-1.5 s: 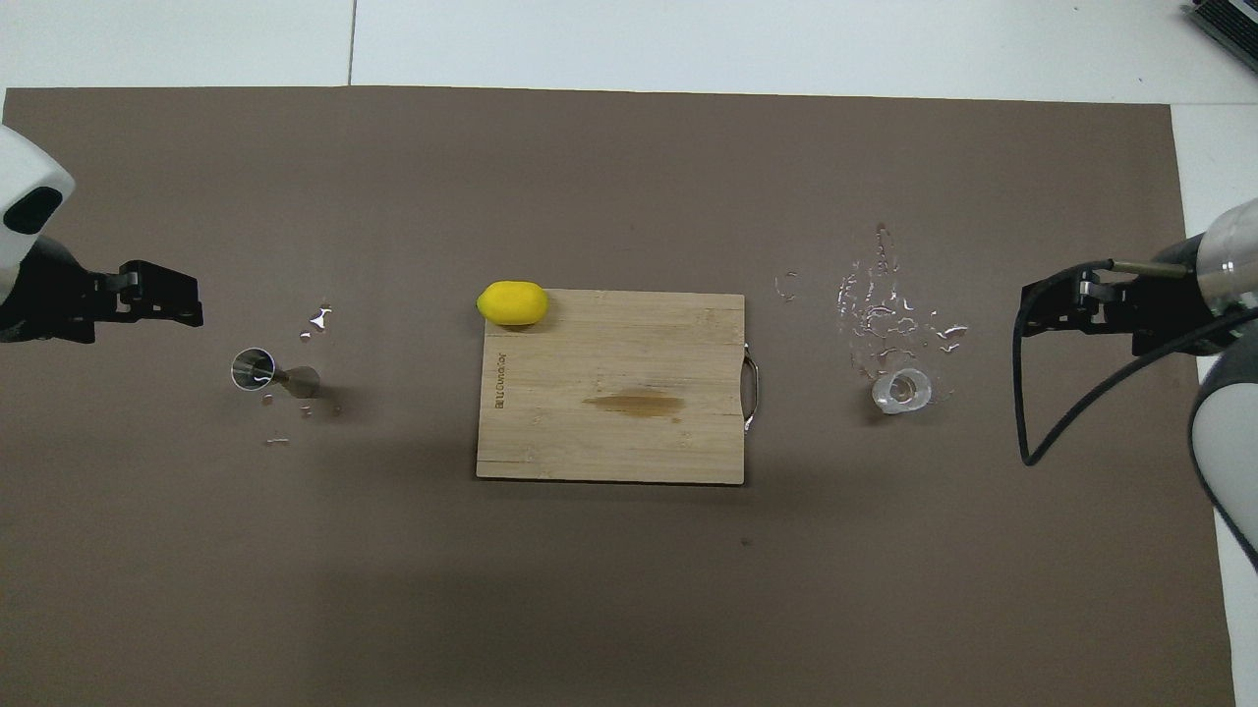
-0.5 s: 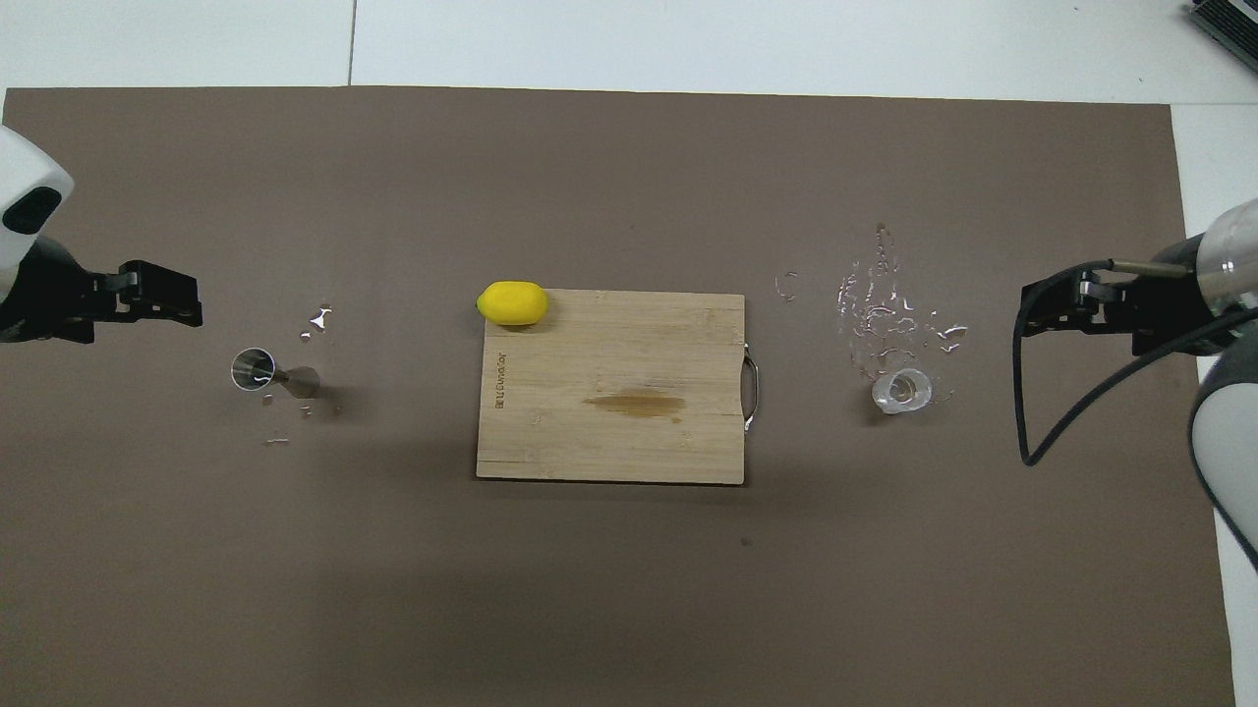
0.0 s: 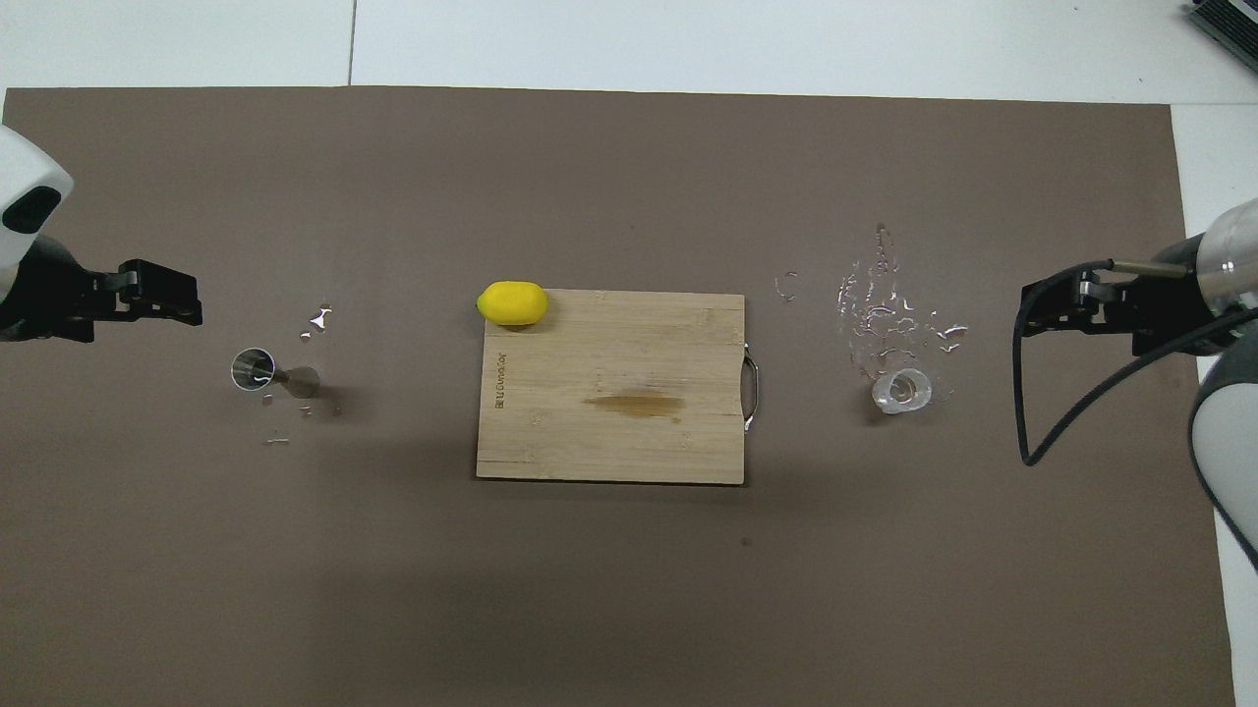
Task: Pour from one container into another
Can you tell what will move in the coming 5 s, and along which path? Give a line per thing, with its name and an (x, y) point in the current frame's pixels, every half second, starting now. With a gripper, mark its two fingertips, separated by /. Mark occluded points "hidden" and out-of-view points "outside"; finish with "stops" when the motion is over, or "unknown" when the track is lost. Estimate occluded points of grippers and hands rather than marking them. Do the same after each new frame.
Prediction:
robot's left gripper: (190, 311)/(88, 328) (207, 284)/(112, 302) (247, 273)/(160, 290) (274, 259)/(189, 275) (340, 321)/(254, 328) (376, 341)/(292, 345) (348, 336)/(276, 323) (305, 333)/(262, 284) (273, 338)/(254, 278) (265, 377)/(262, 309) (268, 411)/(265, 336)

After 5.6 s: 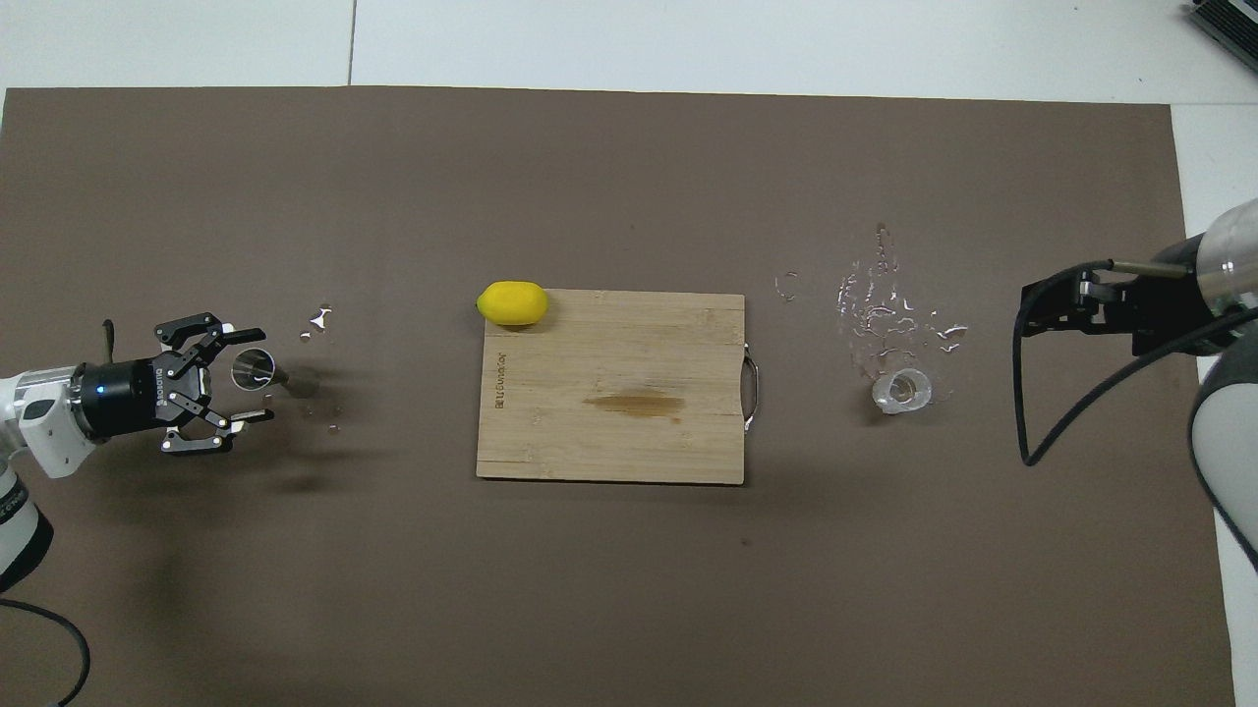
steel jigger: (273, 373) (273, 373) (273, 373) (273, 373) (273, 373) (285, 370) (381, 358) (477, 348) (595, 354) (634, 369) (673, 384)
robot's left gripper: (261, 408)/(251, 334) (247, 411)/(235, 339) (254, 408)/(240, 338) (263, 400)/(249, 339) (271, 386)/(261, 345) (283, 375)/(274, 338) (381, 372)/(378, 333) (477, 358)/(472, 317) (615, 368)/(606, 328) (701, 396)/(688, 356) (702, 395)/(688, 356)

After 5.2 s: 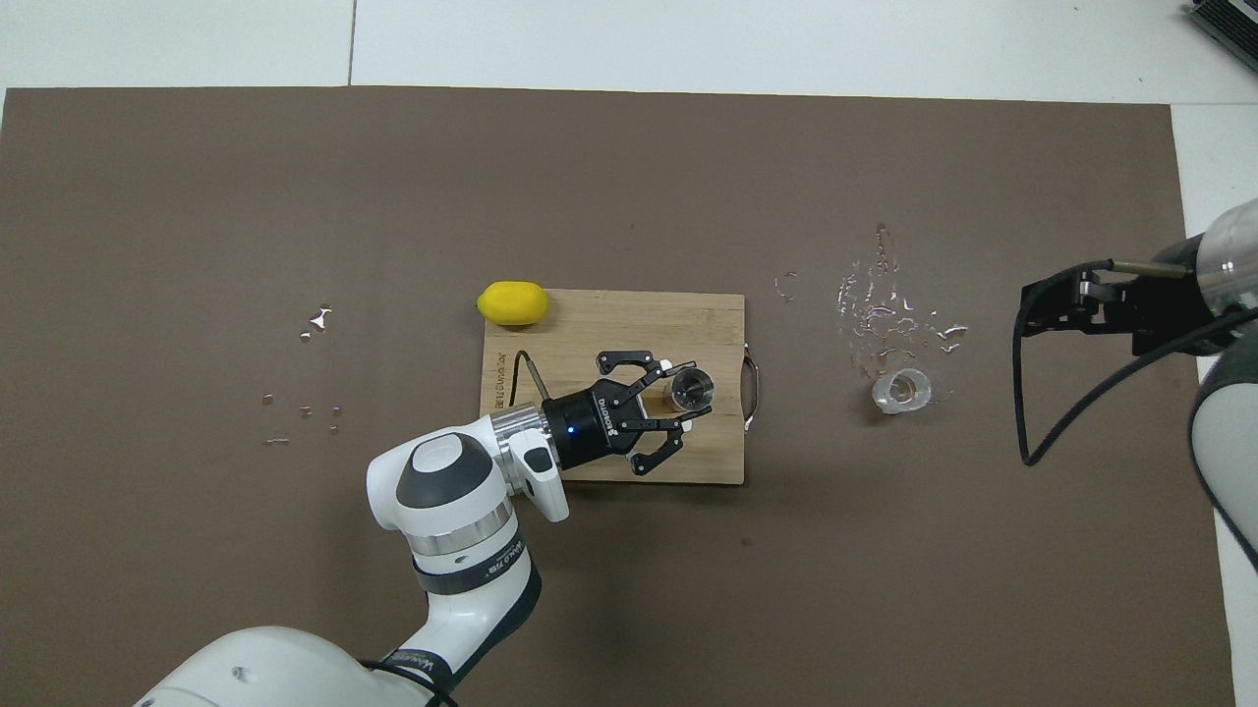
robot's left gripper: (707, 401)/(693, 362) (705, 410)/(683, 351) (646, 395)/(618, 325) (558, 397)/(537, 325) (465, 415)/(456, 343) (319, 423)/(325, 350) (173, 385)/(188, 312) (82, 342)/(103, 260) (54, 350)/(70, 261) (21, 366)/(5, 282) (19, 393)/outside
robot's right gripper: (1136, 340)/(1029, 323) (1136, 340)/(1029, 323) (1136, 340)/(1029, 323) (1136, 340)/(1029, 323) (1143, 344)/(1036, 326) (1154, 344)/(1051, 313) (1113, 352)/(1035, 290) (1068, 369)/(1034, 284) (1063, 390)/(1043, 306) (1039, 404)/(1026, 328) (973, 423)/(966, 352)

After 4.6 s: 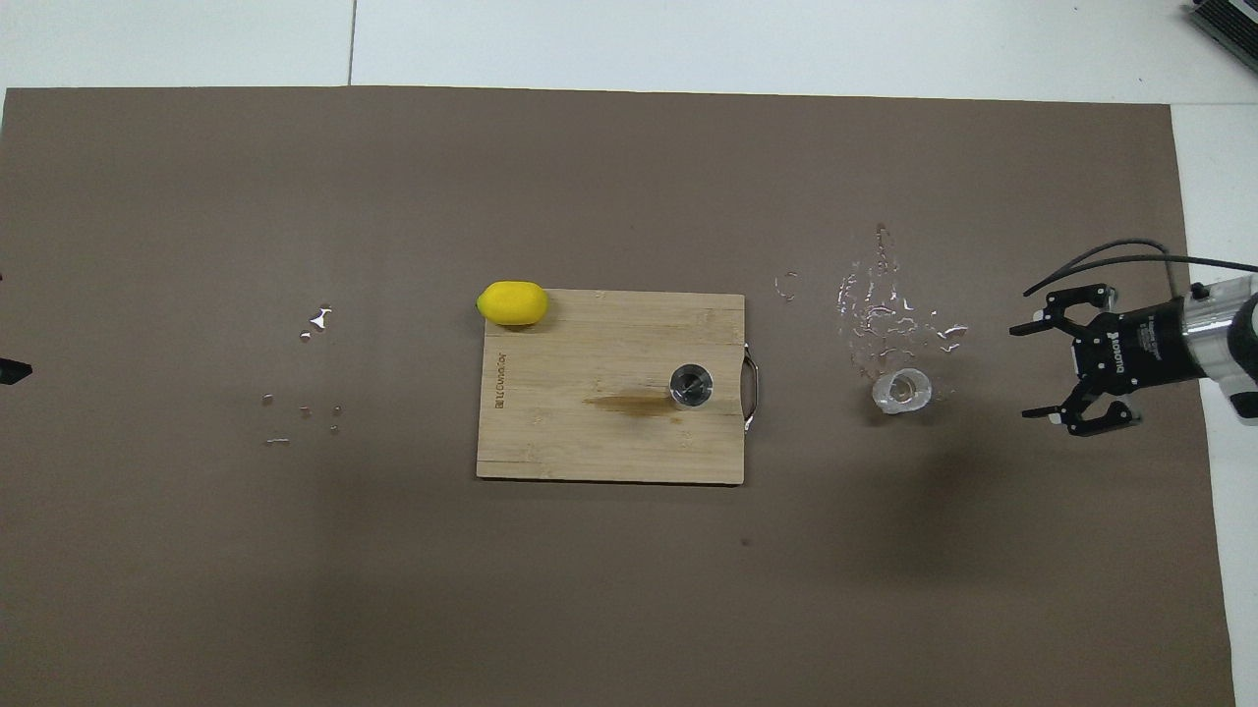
small clear glass: (900, 391) (900, 391) (900, 391) (900, 392) (891, 385) (821, 369) (774, 354) (745, 348) (731, 349) hidden hidden
robot's left gripper: (13, 370)/outside (28, 393)/outside (39, 379)/outside (35, 350)/outside (25, 333)/outside (3, 313)/outside (14, 301)/outside (43, 301)/outside (50, 299)/outside (51, 297)/outside (80, 296)/outside
robot's right gripper: (1027, 409)/(1014, 333) (954, 423)/(949, 353) (926, 428)/(920, 360) (903, 430)/(899, 366) (893, 408)/(891, 371) (810, 387)/(809, 348) (771, 379)/(768, 338) (746, 367)/(743, 324) (735, 371)/(726, 329) (740, 372)/(726, 332) (740, 381)/(722, 342)

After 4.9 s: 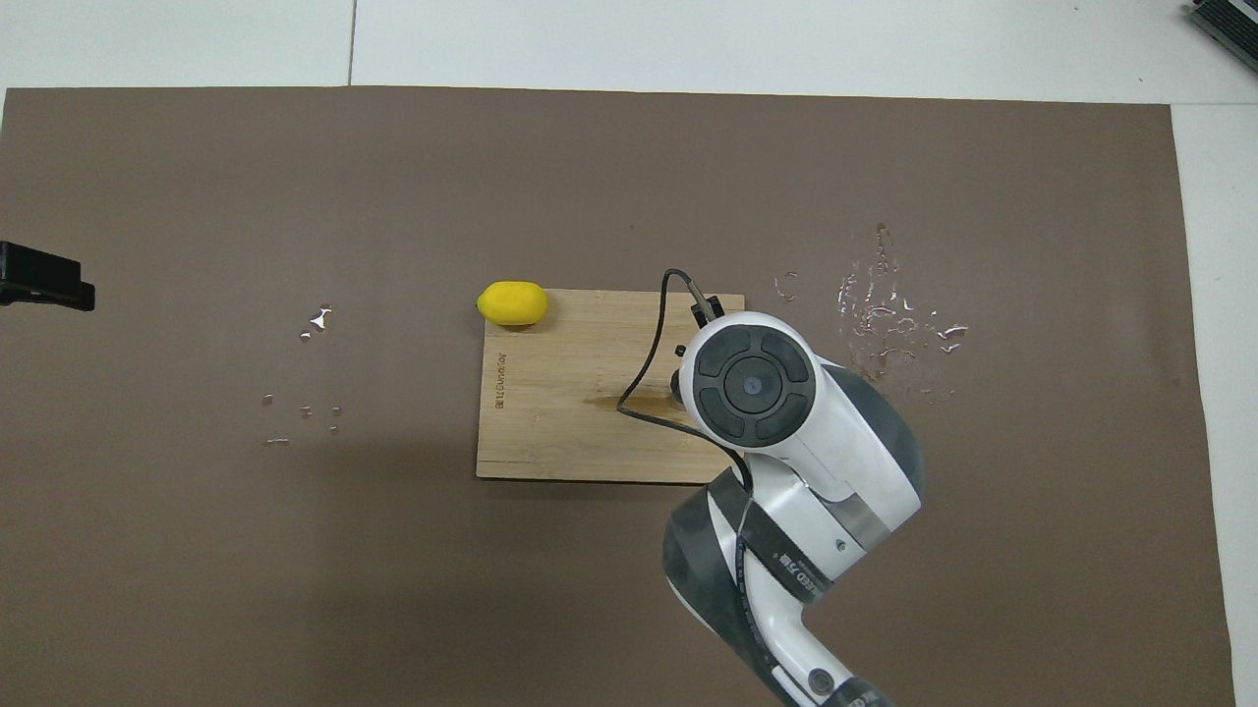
small clear glass: hidden hidden (749, 363) (858, 324) (901, 342) (912, 359) (921, 366) stops
robot's left gripper: (78, 296)/outside (104, 294)/outside (123, 293)/(14, 303) stops
robot's right gripper: (740, 381)/(722, 342) (747, 382)/(729, 343) (756, 383)/(745, 342) (852, 347)/(848, 306) (895, 361)/(893, 323) (910, 380)/(908, 344) (917, 386)/(916, 350) (941, 393)/(939, 323) (930, 404)/(905, 336) (931, 393)/(862, 359) (1040, 332)/(946, 318)

